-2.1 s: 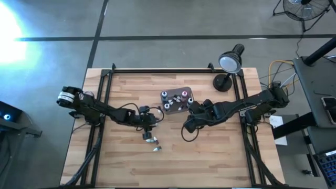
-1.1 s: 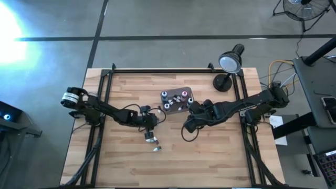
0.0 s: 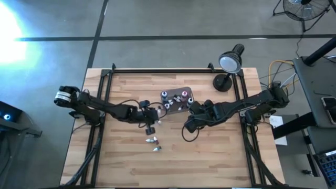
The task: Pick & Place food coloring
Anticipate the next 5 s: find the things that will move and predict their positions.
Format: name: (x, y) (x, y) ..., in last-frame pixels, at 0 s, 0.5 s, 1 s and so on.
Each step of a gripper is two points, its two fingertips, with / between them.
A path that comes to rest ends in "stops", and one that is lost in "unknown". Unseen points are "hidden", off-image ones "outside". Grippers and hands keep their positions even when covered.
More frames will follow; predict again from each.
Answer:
small food coloring bottle: (158, 123) (158, 123) hidden hidden hidden hidden hidden hidden (173, 101) stops
robot's left gripper: (158, 117)/(159, 118) (159, 119)/(159, 121) (161, 121)/(162, 123) (162, 122)/(163, 124) (163, 121)/(164, 124) (167, 119)/(167, 120) (174, 91)/(175, 92) (173, 90)/(175, 94) (154, 115)/(154, 119) (155, 117)/(154, 121) (156, 118)/(156, 121)

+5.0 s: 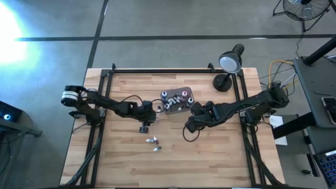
small food coloring bottle: (155, 119) (156, 120) hidden (169, 95) (176, 98) (181, 105) stops
robot's left gripper: (156, 118)/(156, 121) (156, 118)/(156, 121) (156, 118)/(156, 119) (166, 96)/(166, 97) (170, 90)/(171, 93) (152, 105)/(153, 109) (152, 125)/(151, 129) (149, 134)/(148, 138) (150, 138)/(150, 142) (151, 139)/(151, 143) (150, 127)/(150, 128)

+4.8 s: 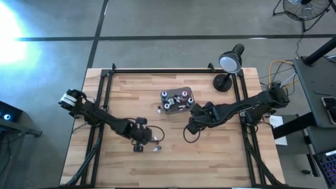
small food coloring bottle: (151, 141) hidden (177, 97) (178, 99) stops
robot's left gripper: (149, 137)/(149, 138) (163, 104)/(163, 105) (173, 89)/(174, 92) (164, 102)/(164, 106) (150, 118)/(151, 121) (155, 109)/(158, 110) (158, 110)/(161, 110) (160, 111)/(163, 111) (159, 109)/(162, 109) (156, 109)/(159, 110) (154, 110)/(155, 110)
robot's right gripper: (192, 120)/(197, 114) (193, 105)/(200, 100) (194, 105)/(201, 101) (195, 112)/(200, 107) (195, 123)/(198, 116) (203, 123)/(205, 115) (205, 122)/(210, 116) stops

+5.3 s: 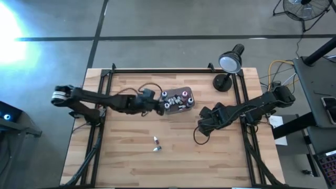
small red food coloring bottle: (156, 140) (156, 140) (156, 140) hidden hidden hidden hidden hidden hidden (175, 98) (175, 98)
robot's left gripper: (161, 100)/(162, 101) (174, 93)/(175, 93) (168, 102)/(171, 106) (156, 132)/(156, 137) (158, 136)/(156, 140) (159, 138)/(156, 142) (157, 140)/(156, 142) (163, 122)/(163, 123) (171, 88)/(172, 90) (166, 97)/(168, 102) (157, 147)/(158, 153)
robot's right gripper: (206, 121)/(210, 115) (206, 121)/(210, 115) (205, 121)/(209, 115) (201, 123)/(203, 116) (200, 126)/(203, 119) (200, 126)/(203, 119) (200, 125)/(203, 119) (200, 123)/(203, 117) (202, 122)/(205, 115) (202, 122)/(205, 115) (200, 122)/(203, 115)

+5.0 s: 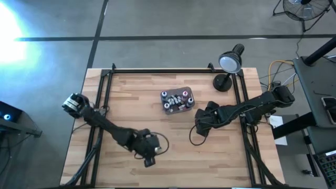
small blue food coloring bottle: (158, 149) hidden hidden hidden hidden hidden (175, 98) stops
robot's left gripper: (157, 147)/(158, 153) (157, 149)/(159, 154) (158, 145)/(160, 148) (162, 135)/(162, 136) (173, 96)/(174, 97) (168, 82)/(172, 85) (148, 77)/(151, 80) (135, 82)/(138, 84) (144, 97)/(143, 101) (134, 98)/(133, 101) (137, 107)/(137, 110)
robot's right gripper: (200, 122)/(203, 115) (200, 121)/(203, 114) (200, 121)/(203, 114) (201, 121)/(204, 114) (205, 114)/(210, 108) (204, 114)/(209, 108) (205, 87)/(209, 80) (228, 85)/(229, 78) (223, 95)/(222, 89) (222, 105)/(222, 99) (212, 115)/(213, 109)

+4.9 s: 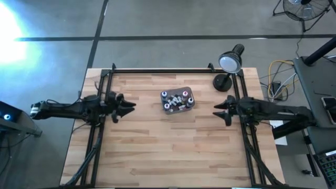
robot's left gripper: (136, 105)/(136, 108) (136, 115)/(136, 118) (132, 109)/(130, 112) stops

